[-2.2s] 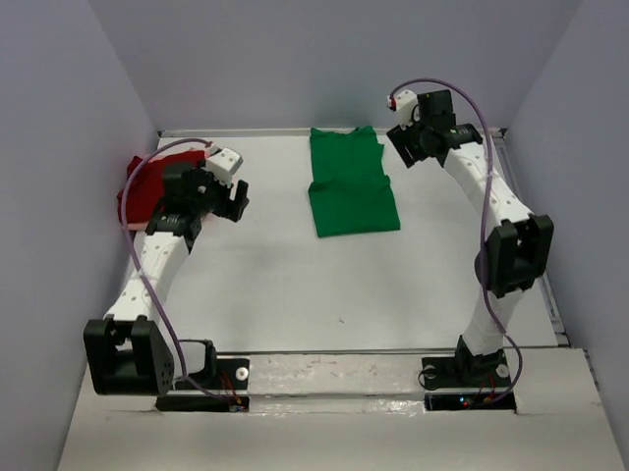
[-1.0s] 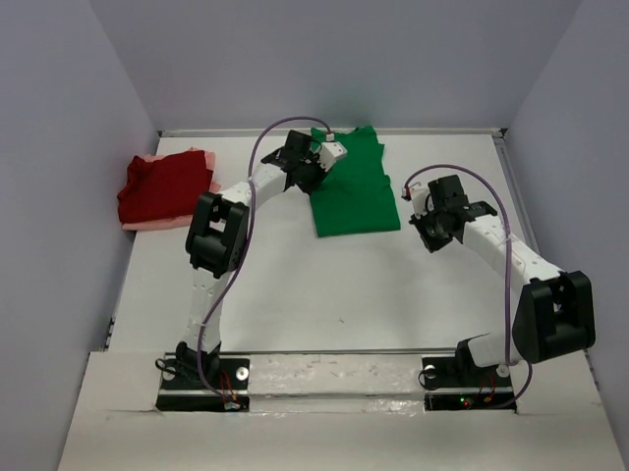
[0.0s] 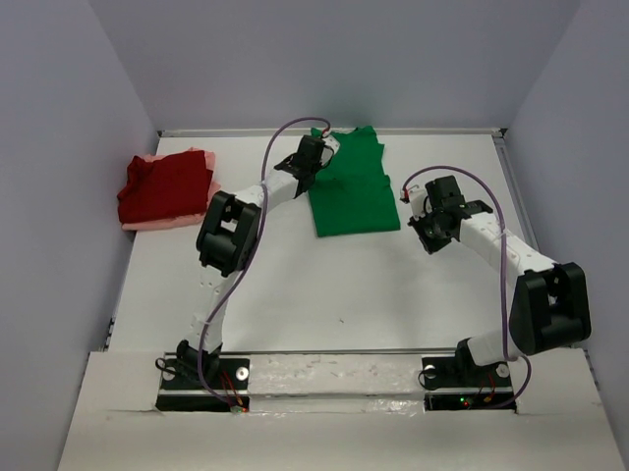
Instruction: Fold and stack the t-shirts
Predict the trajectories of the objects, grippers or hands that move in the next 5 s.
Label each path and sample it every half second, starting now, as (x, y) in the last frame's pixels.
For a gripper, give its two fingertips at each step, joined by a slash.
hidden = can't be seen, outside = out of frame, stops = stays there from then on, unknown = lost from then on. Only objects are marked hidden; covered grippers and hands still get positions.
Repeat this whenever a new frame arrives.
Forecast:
green t-shirt: (352, 184) (352, 184) (352, 184) (352, 184) (352, 184) (352, 184) (353, 184) (353, 184) (353, 184) (355, 186) (358, 204)
robot's left gripper: (295, 170)/(295, 170) (307, 153)/(309, 155) (304, 210)/(322, 223) (308, 219)/(323, 227) (307, 229)/(321, 234) (317, 231)/(327, 234) (327, 235)/(327, 235) (328, 236)/(328, 236) (327, 236)/(327, 236) (326, 231)/(326, 231) (325, 252)/(325, 252)
robot's right gripper: (426, 248)/(426, 248) (419, 242)/(428, 236) (395, 227)/(404, 222) (398, 229)/(405, 226) (400, 222)/(406, 220) (397, 223)/(402, 221) (397, 224)/(401, 223) (394, 226)/(400, 224) (397, 228)/(397, 228) (400, 235)/(400, 235) (410, 243)/(410, 243)

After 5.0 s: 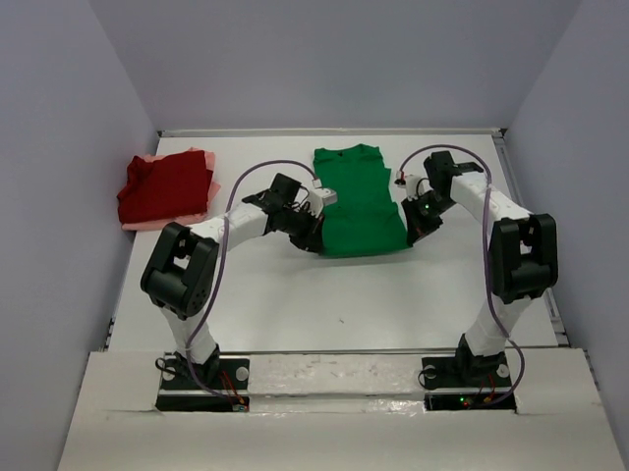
green t-shirt: (358, 204) (358, 215) (358, 224) (355, 218) (352, 214) (350, 212) (348, 207) (347, 204) (346, 199) stops
robot's left gripper: (325, 252)/(325, 252) (327, 285)/(327, 285) (327, 266)/(327, 266) (323, 258)/(323, 258) (320, 222)/(320, 222) (318, 218)/(318, 218) (314, 197)/(314, 197) (310, 191)/(310, 191) (311, 185)/(311, 185) (309, 179)/(312, 182) (293, 159)/(310, 172)
robot's right gripper: (410, 243)/(410, 243) (413, 259)/(413, 259) (414, 258)/(414, 258) (411, 235)/(411, 235) (405, 223)/(405, 223) (400, 208)/(400, 208) (396, 195)/(396, 195) (389, 189)/(389, 189) (388, 187)/(388, 187) (380, 182)/(395, 172) (380, 177)/(399, 165)

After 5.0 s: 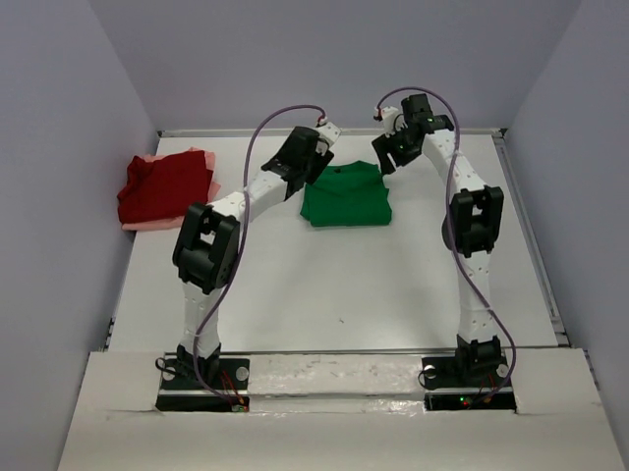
robot's left gripper: (290, 152)/(310, 167) (279, 155)/(305, 170) (249, 162)/(277, 175) (150, 174)/(188, 177) (150, 191)/(188, 193) (154, 190)/(191, 193) (157, 189)/(194, 193) (159, 190)/(196, 195) (164, 191)/(200, 197) (167, 195)/(201, 200) (168, 198)/(202, 201)
robot's right gripper: (383, 172)/(398, 162) (380, 165)/(380, 165) (352, 184)/(352, 184) (349, 177)/(349, 177) (334, 191)/(334, 191) (337, 176)/(337, 176) (375, 152)/(375, 152) (376, 191)/(376, 191) (377, 189)/(377, 188) (362, 143)/(380, 125) (338, 236)/(348, 219)

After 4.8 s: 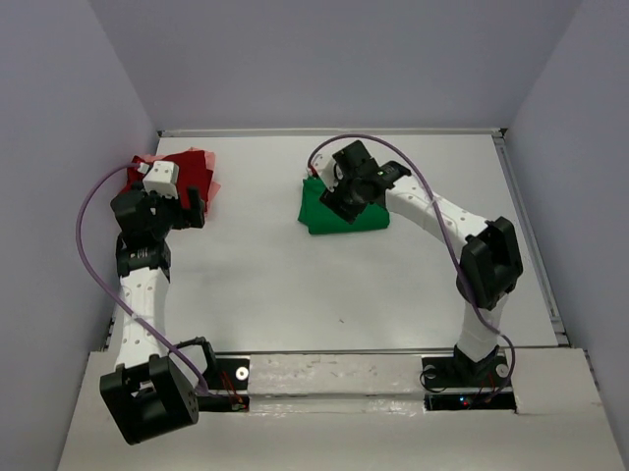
robot's left gripper: (168, 198)/(202, 201) (169, 197)/(203, 201) (172, 198)/(205, 202) (173, 197)/(206, 202) (173, 197)/(206, 202) (199, 208)/(221, 210) (248, 229)/(266, 227) (272, 221)/(288, 214) (297, 212)/(311, 202) (308, 213)/(321, 202) (315, 213)/(328, 201)
robot's right gripper: (344, 213)/(355, 195) (323, 230)/(333, 214) (310, 238)/(320, 222) (308, 234)/(317, 217) (313, 228)/(315, 224) (321, 229)/(322, 229) (327, 217)/(328, 217) (324, 210)/(324, 210) (329, 218)/(329, 217) (327, 210)/(327, 209) (328, 209)/(328, 209)

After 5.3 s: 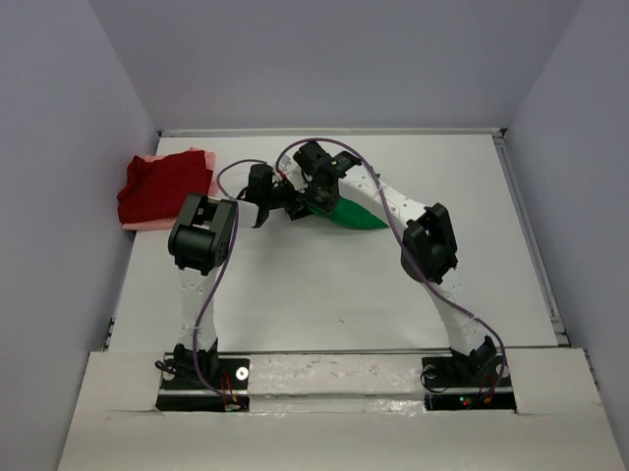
green t-shirt: (347, 198) (347, 198) (349, 207) (348, 206) (327, 201) (288, 196) (255, 195) (244, 196) (254, 191) (253, 189) (231, 184)
robot's left gripper: (317, 211)/(330, 199) (323, 212)/(326, 209) (326, 213)/(326, 213) (325, 211)/(325, 211) (298, 200)/(298, 200) (268, 198)/(268, 198) (235, 198)/(235, 198) (217, 200)/(217, 200) (237, 187)/(237, 187) (237, 176)/(237, 176) (212, 169)/(212, 169)
robot's right gripper: (328, 209)/(328, 209) (328, 209)/(329, 208) (320, 225)/(334, 199) (370, 190)/(392, 163) (415, 215)/(441, 193) (413, 226)/(439, 206) (408, 235)/(432, 216) (403, 242)/(425, 224) (401, 243)/(424, 225) (400, 247)/(423, 229) (399, 249)/(422, 231)

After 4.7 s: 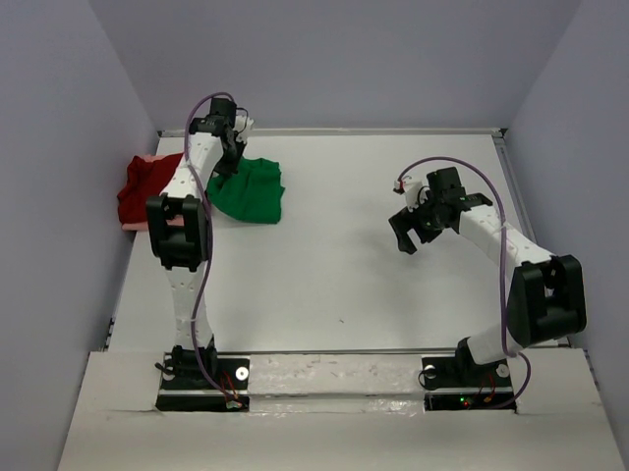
green t-shirt: (248, 190) (222, 180) (217, 176) (215, 171) (214, 170) (209, 166) (201, 159) (196, 162) (193, 168) (191, 176) (188, 177)
robot's left gripper: (229, 177)/(229, 177) (205, 161)/(205, 161) (202, 152)/(202, 152) (201, 152)/(201, 152) (200, 147)/(200, 147) (190, 143)/(190, 143) (182, 138)/(182, 138) (175, 142)/(175, 142) (167, 142)/(167, 142) (165, 164)/(165, 164) (158, 162)/(158, 162)
robot's right gripper: (400, 247)/(422, 230) (399, 249)/(421, 232) (399, 250)/(421, 233) (399, 251)/(421, 234) (399, 252)/(421, 235) (399, 254)/(421, 237) (400, 254)/(421, 237) (401, 255)/(422, 238) (403, 263)/(425, 245) stops

